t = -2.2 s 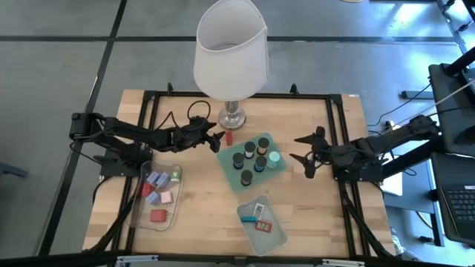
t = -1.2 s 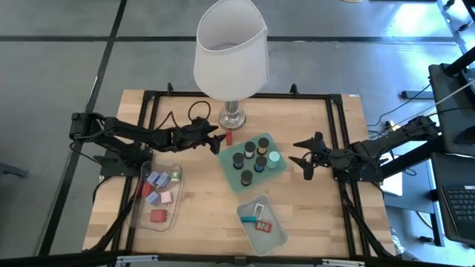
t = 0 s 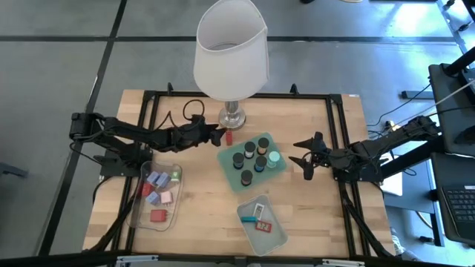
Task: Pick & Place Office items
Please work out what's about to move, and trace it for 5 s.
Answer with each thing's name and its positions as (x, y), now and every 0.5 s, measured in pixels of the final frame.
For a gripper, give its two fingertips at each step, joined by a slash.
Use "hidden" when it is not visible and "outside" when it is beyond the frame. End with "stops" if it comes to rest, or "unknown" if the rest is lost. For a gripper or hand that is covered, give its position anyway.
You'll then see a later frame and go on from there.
red charger block: (229, 138) (229, 138) (229, 138) hidden hidden hidden hidden hidden hidden (207, 149) (190, 160)
robot's left gripper: (219, 125)/(227, 128) (213, 125)/(223, 125) (217, 133)/(231, 132) (220, 135)/(236, 133) (221, 137)/(237, 135) (220, 138)/(236, 135) (223, 137)/(233, 136) (224, 137)/(229, 137) (220, 137)/(225, 137) (207, 145)/(212, 146) (184, 156)/(190, 156)

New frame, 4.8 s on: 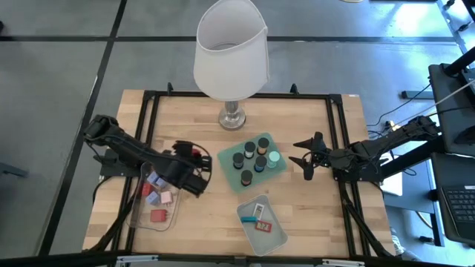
red charger block: (195, 155) (181, 167) (173, 174) hidden hidden hidden hidden hidden hidden hidden hidden
robot's left gripper: (194, 152)/(200, 152) (174, 164)/(180, 164) (165, 174)/(171, 174) (159, 172)/(166, 172) (160, 174)/(167, 173) (163, 177)/(169, 177) (166, 181)/(172, 181) (165, 181)/(173, 180) (170, 174)/(178, 173) (171, 171)/(181, 171) (178, 167)/(194, 170)

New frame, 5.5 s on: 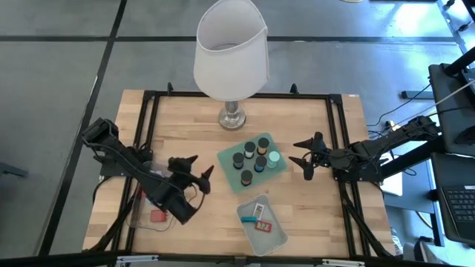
robot's left gripper: (198, 156)/(213, 165) (222, 161)/(235, 176) (239, 163)/(244, 183) (218, 141)/(223, 160) (188, 130)/(190, 147) (180, 127)/(183, 142) (184, 132)/(187, 146) stops

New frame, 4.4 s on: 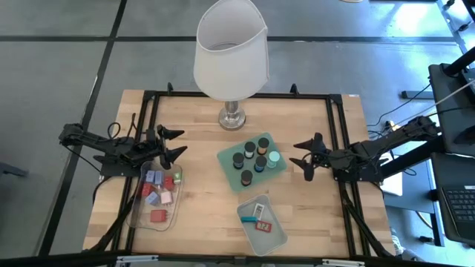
robot's left gripper: (184, 132)/(187, 146) (184, 132)/(187, 146) (185, 132)/(187, 147) (185, 133)/(187, 147) (185, 133)/(187, 147) (185, 133)/(187, 147) (185, 133)/(187, 147) (184, 128)/(187, 142) (173, 110)/(183, 119) (166, 103)/(177, 109) (166, 103)/(177, 109)
robot's right gripper: (289, 158)/(293, 146) (292, 160)/(296, 148) (296, 156)/(298, 145) (300, 144)/(303, 134) (304, 125)/(310, 119) (313, 112)/(321, 109) (321, 105)/(331, 104) (327, 101)/(338, 102) (331, 100)/(342, 101) stops

